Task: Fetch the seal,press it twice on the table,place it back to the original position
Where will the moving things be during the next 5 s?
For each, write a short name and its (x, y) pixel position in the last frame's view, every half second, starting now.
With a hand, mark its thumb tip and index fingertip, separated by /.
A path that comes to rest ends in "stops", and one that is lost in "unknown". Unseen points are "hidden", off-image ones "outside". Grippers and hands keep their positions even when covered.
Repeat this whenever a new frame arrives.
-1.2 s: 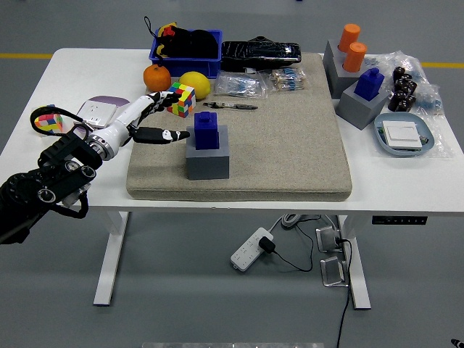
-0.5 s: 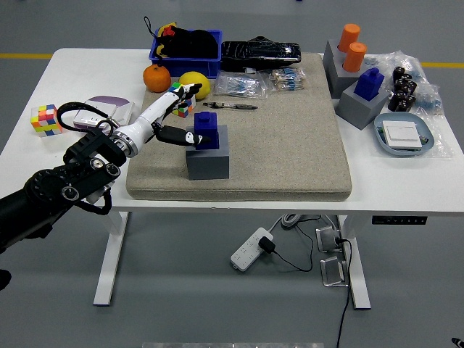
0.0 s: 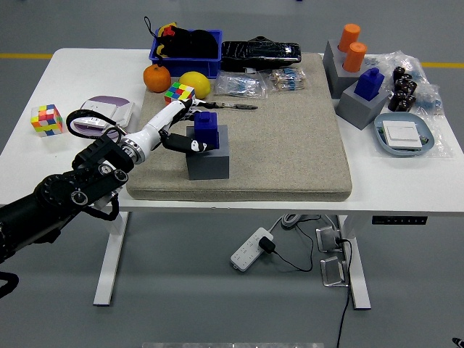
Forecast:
blue block seal: (207, 133) (207, 133) (207, 130) (206, 114) (154, 107) (162, 142) (167, 153) (158, 122) (194, 102) (212, 123) (211, 130)
left robot hand: (207, 146)/(213, 105) (210, 144)/(211, 109) (211, 140)/(208, 108) (208, 125)/(203, 91) (157, 118)/(147, 86) (167, 152)/(159, 123) (171, 162)/(162, 134) (160, 133)/(152, 102) (197, 115)/(192, 78) (216, 134)/(212, 100) (215, 141)/(211, 108)

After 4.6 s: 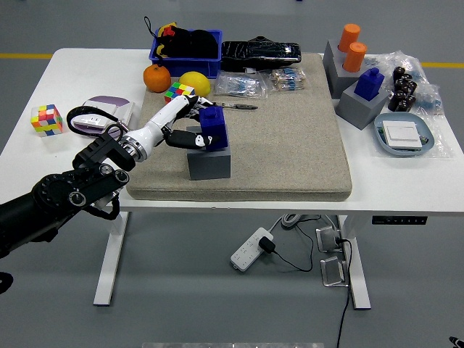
left robot hand: (218, 139)/(214, 106) (214, 142)/(211, 108) (212, 144)/(209, 112) (214, 146)/(212, 114) (210, 144)/(212, 103) (194, 119)/(187, 79) (161, 97)/(142, 60) (95, 103)/(68, 66) (74, 106)/(48, 70) stops

